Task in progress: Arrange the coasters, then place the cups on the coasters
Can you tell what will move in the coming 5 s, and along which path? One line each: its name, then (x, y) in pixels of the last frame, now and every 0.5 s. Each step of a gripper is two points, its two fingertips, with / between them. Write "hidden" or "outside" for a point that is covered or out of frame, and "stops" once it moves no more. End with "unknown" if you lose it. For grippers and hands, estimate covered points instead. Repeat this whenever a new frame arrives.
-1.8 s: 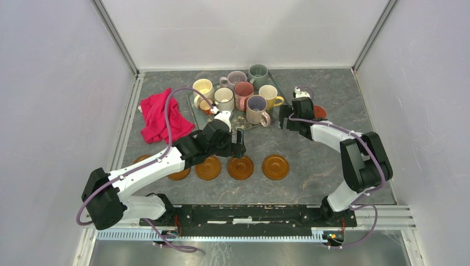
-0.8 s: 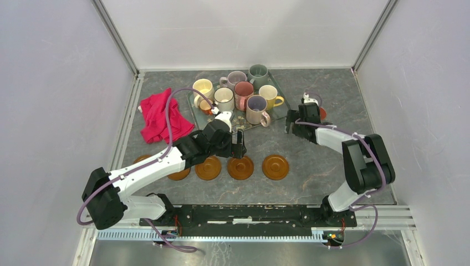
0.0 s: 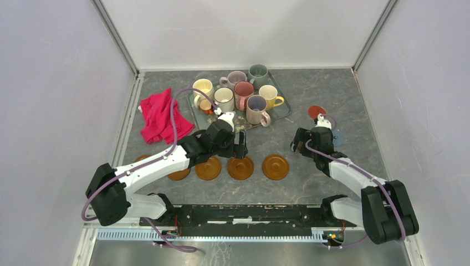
dark brown wooden coaster: (305, 147) (307, 156) (307, 158) (308, 159) (308, 162) stops
blue coaster: (334, 137) (334, 137) (334, 137) (334, 137) (334, 137) (334, 137) (334, 137) (334, 137) (334, 137) (334, 139) (332, 149)
robot's right gripper: (291, 145)/(309, 149) (288, 153)/(306, 158) (291, 157)/(309, 163) (291, 151)/(310, 156) (291, 155)/(311, 161) (291, 157)/(310, 162) (294, 132)/(314, 138) (309, 119)/(327, 128) (317, 115)/(333, 125) (319, 116)/(335, 127) (320, 127)/(336, 139)

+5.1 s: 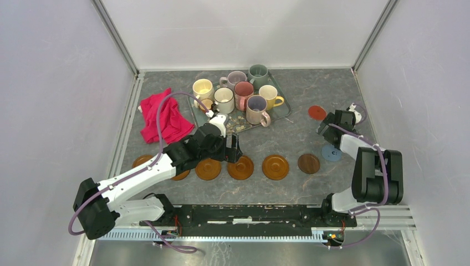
blue coaster: (331, 152) (330, 154) (331, 155) (334, 158) (336, 160) stops
red coaster: (317, 112) (317, 112) (317, 112) (317, 112) (317, 112) (317, 112) (317, 112) (317, 112) (321, 114) (328, 117) hidden
robot's right gripper: (320, 131)/(337, 142) (310, 131)/(327, 140) (305, 135)/(322, 144) (309, 140)/(327, 150) (311, 144)/(329, 154) (309, 138)/(327, 147) (297, 100)/(314, 106) (288, 97)/(304, 103) (294, 100)/(309, 107) (309, 105)/(323, 115) (313, 103)/(327, 115)

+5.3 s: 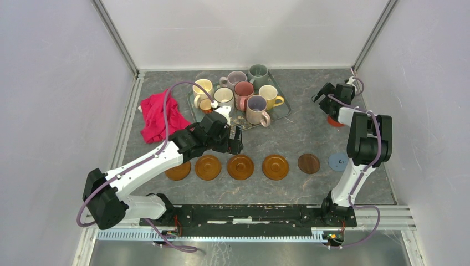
red coaster: (336, 120) hidden hidden hidden (355, 133) (358, 138) (360, 140) hidden hidden (369, 159) (369, 162)
robot's right gripper: (314, 97)/(327, 109) (322, 101)/(333, 114) (335, 116)/(345, 131) (338, 114)/(350, 129) (341, 106)/(351, 121) (349, 109)/(357, 125) (352, 118)/(360, 135) (358, 128)/(364, 147) (360, 128)/(366, 147) (364, 127)/(370, 146) (366, 134)/(372, 153)

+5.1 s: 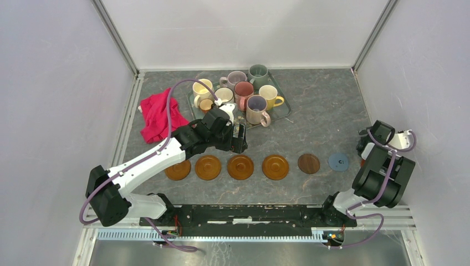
robot's left gripper: (227, 142)/(246, 146) (227, 142)/(246, 146) (226, 140)/(245, 145) (220, 139)/(240, 143) (213, 139)/(233, 142) (208, 142)/(229, 142) (209, 143)/(229, 141) (197, 137)/(218, 134) (194, 138)/(215, 135) (199, 138)/(220, 134) (200, 136)/(221, 133)
robot's right gripper: (366, 134)/(372, 154) (358, 122)/(368, 140) (334, 112)/(350, 125) (313, 120)/(332, 128) (291, 128)/(312, 130) (281, 133)/(301, 131) (268, 133)/(286, 128) (249, 121)/(267, 112) (244, 121)/(262, 112) (251, 120)/(269, 112) (240, 127)/(257, 118)

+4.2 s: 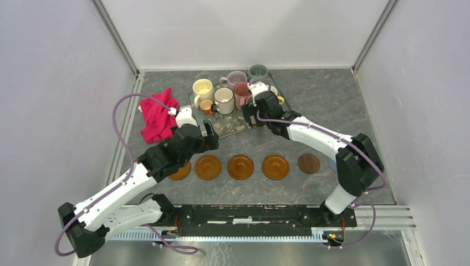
pale pink mug with purple interior: (257, 110) hidden hidden (253, 111) (253, 111) (254, 111) (255, 112) (255, 112) (252, 115) (248, 120) (234, 129)
robot's left gripper: (196, 139)/(217, 135) (200, 136)/(221, 133) (202, 135)/(223, 132) (216, 128)/(237, 129) (238, 119)/(256, 123) (241, 121)/(255, 125) (243, 123)/(251, 126) (245, 124)/(249, 125) (241, 127)/(245, 129) (237, 133)/(241, 135) (221, 138)/(226, 138)
robot's right gripper: (249, 119)/(268, 111) (247, 124)/(265, 115) (235, 129)/(252, 120) (271, 123)/(292, 119) (286, 123)/(310, 122) (287, 127)/(311, 124) (287, 127)/(310, 124) stops

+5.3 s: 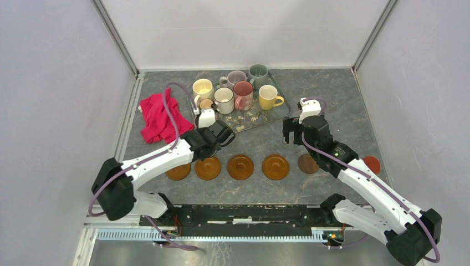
pale pink mug with purple interior: (224, 135) (196, 142) hidden hidden hidden hidden hidden hidden hidden (145, 164) (145, 164)
robot's left gripper: (206, 143)/(211, 143) (176, 152)/(180, 150) (161, 160)/(164, 156) (147, 169)/(149, 164) (148, 173)/(150, 169) (150, 173)/(152, 169) (151, 173)/(153, 169) (149, 174)/(153, 166) (144, 178)/(153, 159) (138, 175)/(147, 155) (131, 157)/(145, 139)

